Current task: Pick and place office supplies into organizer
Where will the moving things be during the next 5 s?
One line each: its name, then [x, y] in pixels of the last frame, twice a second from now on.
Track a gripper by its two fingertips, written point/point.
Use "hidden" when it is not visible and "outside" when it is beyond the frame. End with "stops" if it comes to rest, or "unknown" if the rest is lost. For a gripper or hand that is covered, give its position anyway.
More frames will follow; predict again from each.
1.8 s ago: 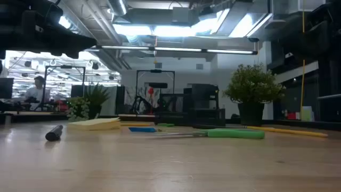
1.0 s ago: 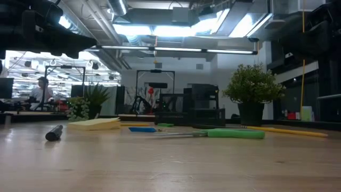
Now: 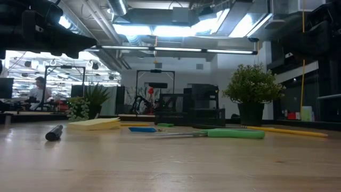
robot's left gripper: [96, 43]/[96, 43] [96, 43]/[96, 43] [96, 43]/[96, 43] [96, 43]/[96, 43] [96, 43]/[96, 43] [96, 44]/[96, 43] [96, 43]/[96, 43] [95, 42]/[95, 41] [100, 26]/[100, 25] [107, 18]/[107, 17] [106, 23]/[106, 23]
robot's right gripper: [282, 40]/[280, 41] [282, 40]/[280, 41] [282, 40]/[280, 41] [282, 39]/[280, 40] [282, 39]/[280, 40] [282, 39]/[280, 40] [281, 29]/[281, 29] [281, 28]/[280, 28] [274, 11]/[274, 11] [256, 38]/[255, 38] [256, 44]/[256, 45]

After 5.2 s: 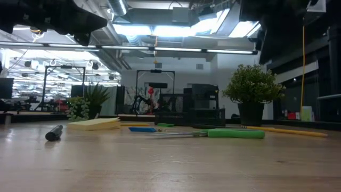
green-handled scissors: [214, 133] [214, 133] [214, 133] [214, 133] [217, 133] [221, 133] [226, 132] [214, 112] [200, 76] [187, 56] [186, 54]
robot's right gripper: [263, 66]/[263, 66] [261, 95]/[262, 96] [256, 117]/[260, 120] [255, 138]/[260, 139] [258, 147]/[262, 146] [262, 146]/[262, 146] [256, 134]/[256, 133] [240, 112]/[241, 111] [217, 69]/[217, 68] [201, 46]/[202, 45] [199, 44]/[199, 43]

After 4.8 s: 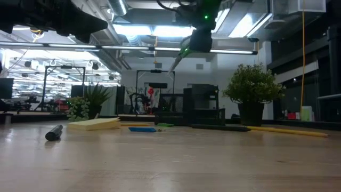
green-handled scissors: [185, 52] [187, 57] [189, 66] [186, 69] [181, 83] [179, 85] [179, 88] [179, 91] [180, 94] stops
robot's right gripper: [199, 45]/[199, 44] [201, 47]/[201, 46] [201, 55]/[201, 54] [200, 58]/[200, 57] [195, 70]/[195, 69] [193, 73]/[193, 72] [193, 75]/[193, 74] [195, 72]/[195, 71] [194, 81]/[194, 80] [192, 87]/[192, 81] [190, 86]/[191, 79]

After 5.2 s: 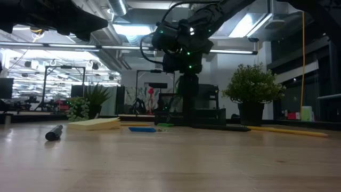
robot's left gripper: [107, 24]/[107, 24] [107, 24]/[107, 24] [107, 25]/[107, 25] [105, 29]/[105, 29] [104, 27]/[104, 27] [116, 43]/[116, 43] [125, 63]/[125, 63] [124, 68]/[125, 67] [107, 86]/[108, 85] [93, 90]/[93, 89] [89, 109]/[87, 110]
robot's right gripper: [189, 84]/[190, 76] [185, 77]/[186, 67] [175, 53]/[176, 52] [187, 44]/[187, 44] [205, 59]/[205, 59] [206, 56]/[206, 56] [210, 67]/[211, 67] [210, 68]/[210, 68] [209, 72]/[209, 72] [208, 75]/[208, 75] [208, 75]/[208, 75]

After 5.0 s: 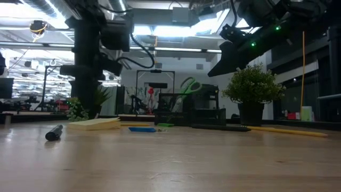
yellow pencil: [119, 124] [119, 124] [119, 124] [119, 124] [119, 124] [119, 124] [119, 124] [119, 124] [117, 119] [120, 98] [134, 76]
robot's left gripper: [89, 109]/[87, 110] [111, 104]/[110, 105] [108, 120]/[106, 120] [111, 123]/[109, 124] [112, 126]/[110, 127] [111, 127]/[109, 127] [110, 127]/[109, 127] [110, 127]/[109, 127] [111, 120]/[111, 120] [114, 100]/[114, 100] [133, 73]/[133, 73]

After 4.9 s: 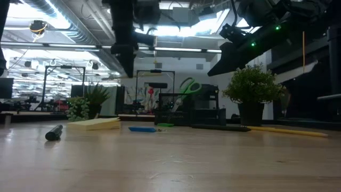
yellow pencil: [135, 76] [132, 75] [146, 76] [153, 80] [160, 85] [164, 91] [167, 97] stops
robot's left gripper: [131, 77]/[130, 77] [132, 75]/[131, 76] [143, 75]/[142, 75] [148, 76]/[147, 77] [154, 78]/[153, 79] [154, 85]/[153, 86] [155, 84]/[154, 84] [159, 82]/[154, 84] [161, 76]/[156, 78] [161, 81]/[157, 83] [158, 73]/[157, 74]
robot's right gripper: [208, 75]/[208, 75] [208, 75]/[208, 75] [208, 75]/[208, 75] [210, 78]/[210, 78] [210, 79]/[210, 79] [210, 80]/[210, 80] [210, 80]/[210, 80] stops

